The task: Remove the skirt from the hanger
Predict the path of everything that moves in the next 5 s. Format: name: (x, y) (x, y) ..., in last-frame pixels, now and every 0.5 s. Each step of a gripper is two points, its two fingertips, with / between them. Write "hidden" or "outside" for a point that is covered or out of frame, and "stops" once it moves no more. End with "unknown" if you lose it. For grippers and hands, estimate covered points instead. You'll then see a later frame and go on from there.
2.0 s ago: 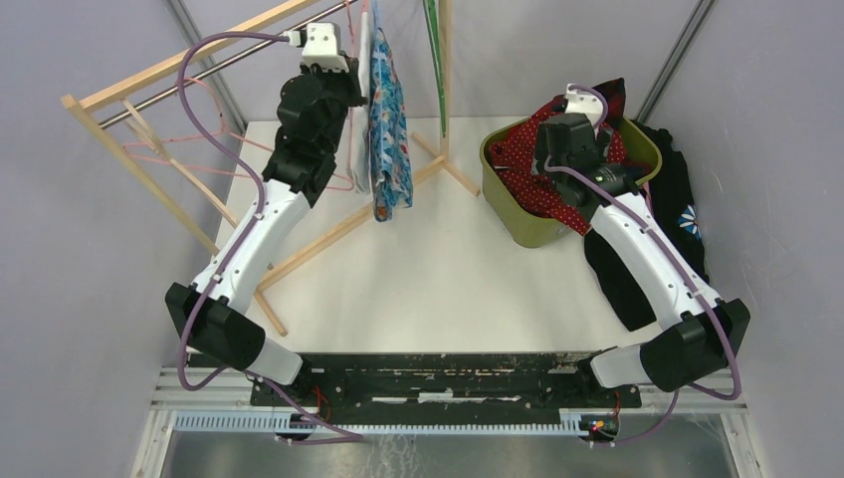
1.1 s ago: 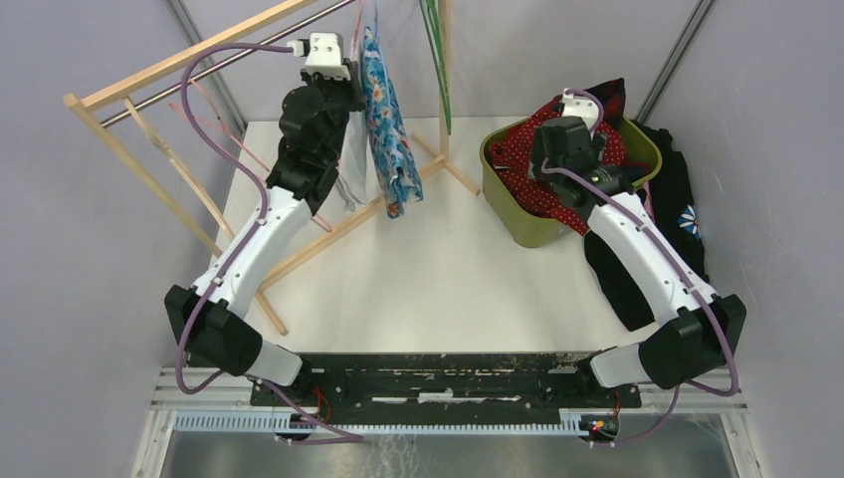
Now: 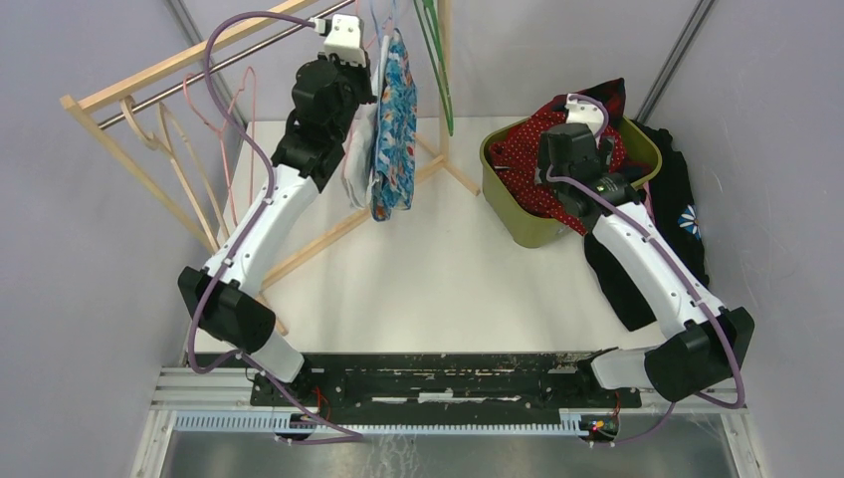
white skirt: (363, 127) (363, 117) (360, 108) (359, 114) (360, 117) (364, 109) (368, 102) (369, 95) (359, 98) (356, 126) (340, 184)
pink wire hanger: (357, 100) (356, 95) (352, 92) (346, 97) (342, 99) (346, 96) (349, 92) (351, 88) (340, 92) (340, 111) (328, 156)
robot's left gripper: (367, 61)/(367, 61) (362, 53)/(362, 53) (355, 50)/(355, 50) (344, 62)/(344, 62) (343, 70)/(343, 70) (332, 92)/(332, 92) (353, 65)/(353, 65) (343, 61)/(343, 61) (333, 54)/(333, 54) (338, 85)/(338, 85) (324, 122)/(324, 122)
robot's right gripper: (552, 167)/(588, 171) (551, 169)/(588, 173) (550, 170)/(586, 174) (546, 173)/(581, 176) (546, 173)/(581, 176) (529, 180)/(563, 179) (523, 186)/(557, 182) (525, 187)/(559, 183) (523, 189)/(556, 185) (523, 189)/(556, 185) (481, 197)/(508, 178)

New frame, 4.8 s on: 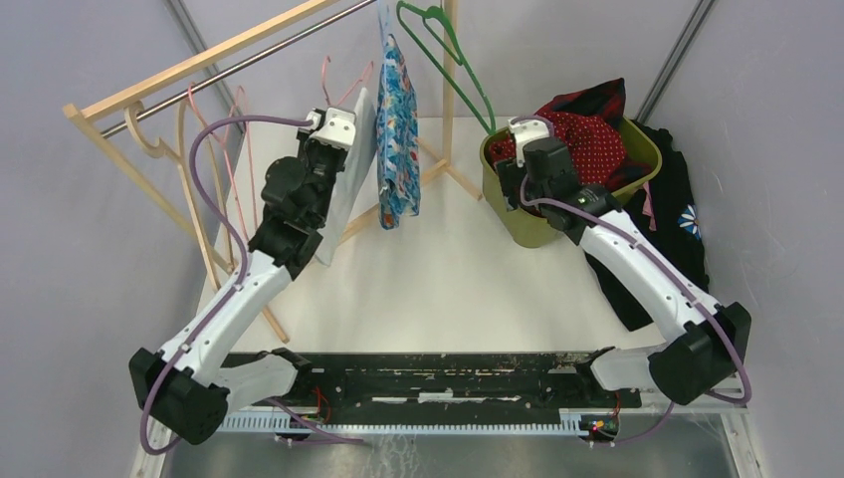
white skirt: (343, 180) (334, 195) (330, 199) (330, 189) (330, 182) (333, 173) (348, 170) (406, 160) (491, 134) (586, 118) (594, 145)
blue floral skirt: (397, 135) (400, 131) (399, 126) (399, 126) (399, 128) (398, 130) (407, 120) (406, 117) (391, 127) (396, 130) (391, 139)
pink wire hanger: (332, 153) (320, 162) (315, 163) (316, 154) (316, 149) (314, 146) (322, 149) (329, 152) (327, 149) (328, 150) (318, 151)
robot's left gripper: (333, 115)/(333, 115) (322, 128)/(322, 128) (311, 127)/(311, 127) (321, 122)/(321, 122) (321, 116)/(321, 116) (320, 116)/(320, 116) (324, 116)/(324, 116) (327, 121)/(327, 121) (327, 118)/(327, 118) (324, 120)/(324, 120) (316, 122)/(316, 122)
robot's right gripper: (508, 192)/(539, 181) (435, 210)/(455, 179) (374, 262)/(384, 228) (316, 270)/(329, 237) (307, 276)/(323, 244) (309, 258)/(320, 241) (384, 202)/(384, 202) (459, 141)/(459, 141) (522, 58)/(522, 58) (639, 13)/(639, 13) (595, 92)/(595, 92)

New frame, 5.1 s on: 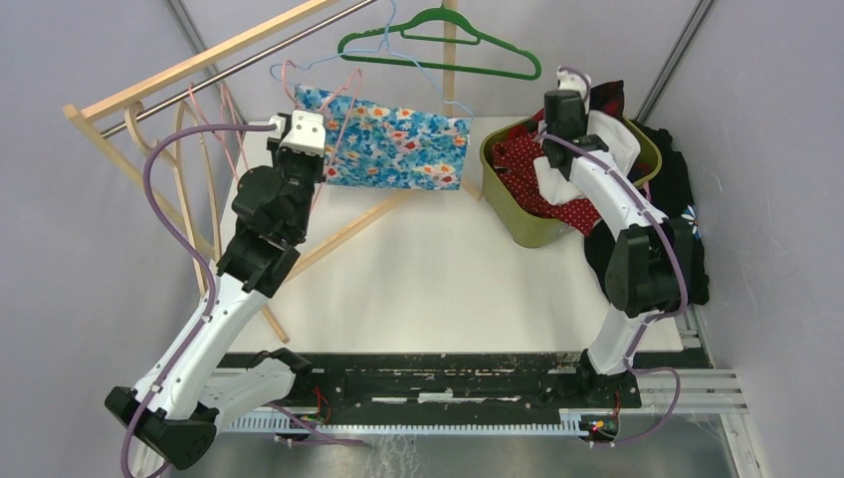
white skirt: (587, 156) (573, 168) stops
blue floral skirt: (386, 143) (393, 129) (353, 129) (391, 135) (418, 133) (356, 126) (389, 130) (386, 131) (386, 132) (389, 132) (403, 139)
pink wire hanger: (314, 151) (299, 148) (273, 144) (276, 162) (278, 166) (260, 149) (259, 143) (273, 136) (295, 124) (282, 125) (275, 124)
light blue wire hanger: (377, 77) (383, 70) (360, 71) (384, 74) (402, 73) (365, 73) (386, 74) (378, 73) (378, 73) (382, 73) (393, 78)
robot's left gripper: (309, 125)/(309, 125) (291, 124)/(291, 124) (268, 120)/(268, 120) (276, 134)/(276, 134) (281, 141)/(281, 141) (267, 124)/(267, 124) (271, 116)/(271, 116) (265, 118)/(265, 118) (294, 99)/(294, 99) (280, 100)/(280, 100) (275, 95)/(275, 95)
robot's right gripper: (573, 137)/(573, 137) (532, 156)/(553, 166) (533, 145)/(562, 156) (533, 149)/(561, 159) (533, 151)/(561, 162) (531, 155)/(559, 166) stops

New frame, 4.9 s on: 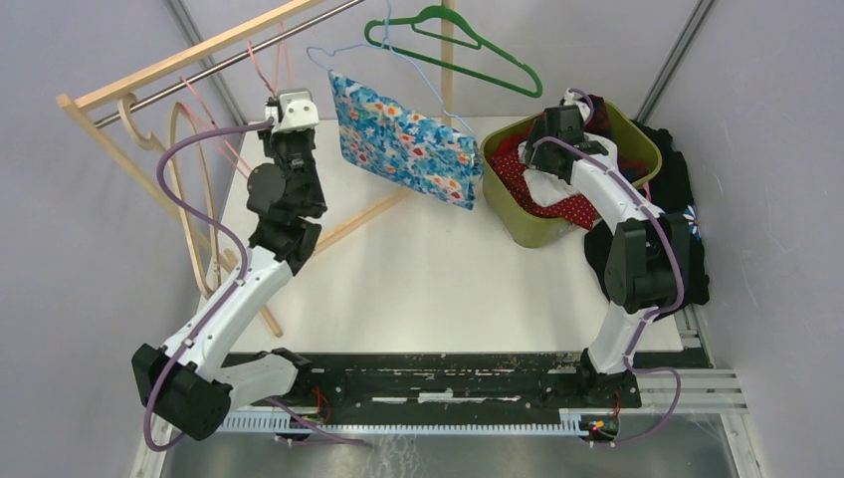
blue floral skirt: (405, 141) (388, 127) (392, 130) (398, 135) (382, 122) (392, 130) (387, 122) (386, 124) (387, 130) (390, 133) (399, 134)
pink wire hanger: (276, 121) (270, 141) (266, 152) (261, 150) (252, 149) (262, 149) (261, 150) (263, 148) (263, 149) (257, 150) (252, 152)
light blue wire hanger: (394, 79) (384, 73) (385, 75) (387, 78) (379, 72) (382, 75) (380, 69) (381, 70) (382, 74) stops
green plastic hanger: (452, 49) (445, 50) (444, 53) (449, 55) (450, 57) (448, 57) (450, 57) (443, 59) (436, 63) (437, 61) (442, 56)
pink wire hanger: (233, 153) (232, 158) (219, 164) (206, 166) (203, 166) (210, 166) stops
robot's left gripper: (275, 95)/(275, 95) (267, 98)/(267, 98) (224, 123)/(260, 114) (245, 121)/(290, 129) (297, 86)/(322, 97) (376, 89)/(394, 97) (387, 68)/(406, 74) (381, 59)/(401, 60) (378, 59)/(378, 59) (348, 25)/(348, 25) (363, 41)/(392, 46)

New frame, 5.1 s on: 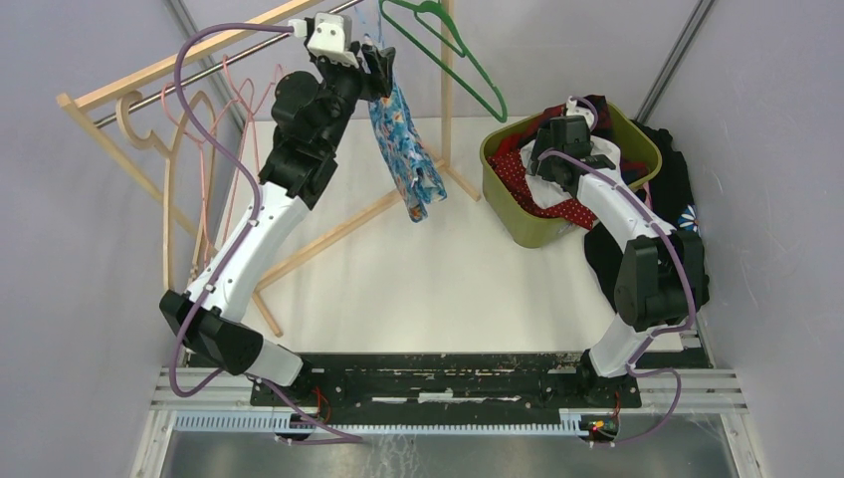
blue floral skirt: (401, 135) (392, 141) (377, 133) (381, 140) (363, 137) (371, 128) (367, 110) (376, 89) (376, 80) (371, 87) (366, 96)
pink wire hanger: (251, 152) (258, 153) (257, 146) (268, 147) (273, 148) (279, 146) (278, 145) (261, 131) (256, 133) (259, 134) (263, 136)
light blue wire hanger: (386, 78) (384, 83) (373, 78) (375, 82) (364, 79) (363, 71) (360, 62) (369, 49) (368, 44) (364, 49) (359, 56)
green plastic hanger: (443, 55) (442, 51) (443, 47) (462, 44) (461, 46) (456, 45) (455, 48) stops
wooden hanger: (178, 195) (179, 195) (179, 195) (179, 195) (180, 194) (182, 188) (183, 183) (183, 173) (180, 172) (180, 178) (181, 186)
robot's left gripper: (362, 43)/(395, 48) (377, 61)/(410, 62) (354, 64)/(389, 62) (339, 65)/(372, 66) (362, 90)/(362, 90) (361, 75)/(361, 75) (361, 77)/(361, 77) (372, 64)/(372, 64) (367, 58)/(367, 58) (362, 76)/(362, 76) (359, 84)/(359, 84)

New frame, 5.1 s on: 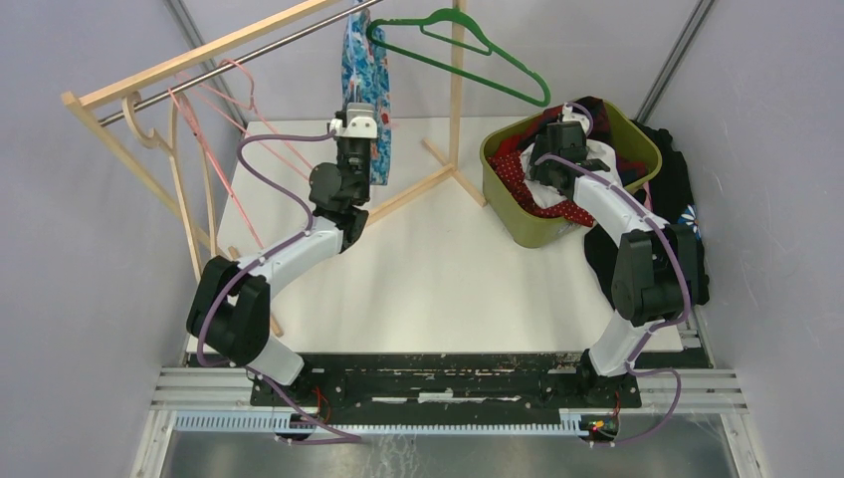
blue floral skirt: (365, 98) (363, 85) (382, 124) (362, 139) (366, 154) (365, 158) (361, 155) (361, 148) (379, 149) (420, 142) (466, 145)
light blue wire hanger: (359, 57) (355, 49) (366, 81) (349, 95) (354, 104) (355, 106) (349, 103) (343, 101) (353, 111) (368, 116) (384, 124)
green plastic hanger: (459, 53) (452, 53) (483, 53) (472, 50) (476, 48) (474, 48) (470, 48) (466, 47) (475, 43) (473, 30) (467, 16)
robot's left gripper: (359, 84)/(359, 84) (359, 69)/(359, 69) (358, 106)/(358, 106) (335, 120)/(335, 120) (341, 130)/(341, 130) (339, 127)/(339, 127) (333, 121)/(333, 121) (319, 123)/(319, 123) (335, 132)/(335, 132) (337, 130)/(337, 130) (344, 127)/(344, 127)
robot's right gripper: (533, 174)/(558, 180) (533, 174)/(558, 181) (531, 175)/(556, 181) (518, 197)/(549, 194) (483, 196)/(511, 182) (383, 235)/(399, 211) (345, 260)/(358, 231) (346, 209)/(353, 202) (450, 189)/(450, 189) (547, 120)/(547, 120) (630, 95)/(630, 95)

